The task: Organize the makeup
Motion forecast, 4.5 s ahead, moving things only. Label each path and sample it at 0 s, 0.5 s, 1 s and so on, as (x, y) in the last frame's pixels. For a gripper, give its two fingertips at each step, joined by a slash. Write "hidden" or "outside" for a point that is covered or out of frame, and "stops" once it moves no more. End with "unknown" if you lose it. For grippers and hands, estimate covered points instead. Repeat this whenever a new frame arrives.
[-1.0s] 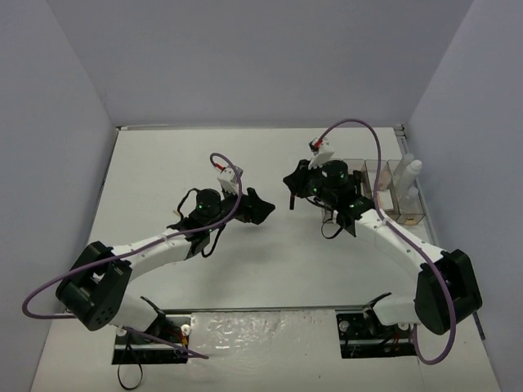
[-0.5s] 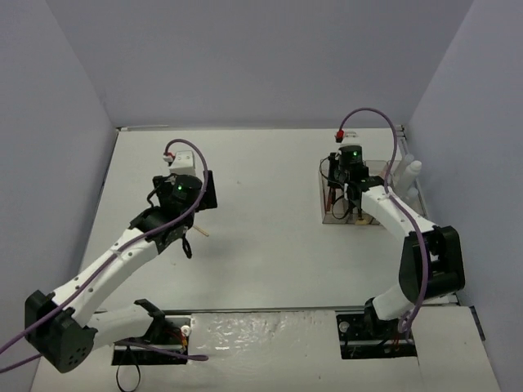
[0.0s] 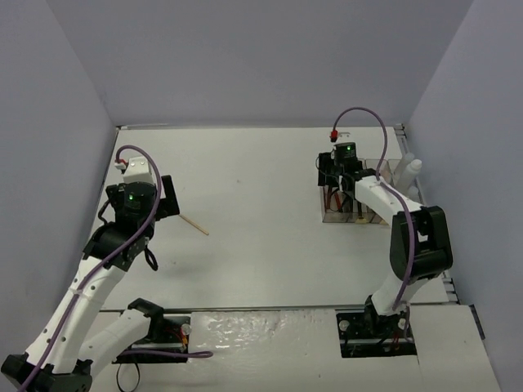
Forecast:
thin beige makeup pencil: (191, 223) (192, 223) (192, 223) (193, 223) hidden hidden (334, 194) stops
robot's left gripper: (135, 204)/(168, 198) (127, 213)/(160, 206) (119, 214)/(152, 205) (119, 214)/(152, 205) (119, 214)/(152, 205) (121, 214)/(153, 205) (122, 213)/(155, 205) (123, 213)/(156, 206) (113, 217)/(148, 210) (119, 227)/(153, 221)
robot's right gripper: (321, 180)/(336, 179) (228, 201)/(240, 189) (191, 234)/(198, 224) (198, 228)/(198, 228) (270, 205)/(270, 205) (337, 179)/(337, 179) (328, 188)/(339, 188) (344, 164)/(375, 168) (388, 189)/(423, 195) (396, 208)/(433, 214)

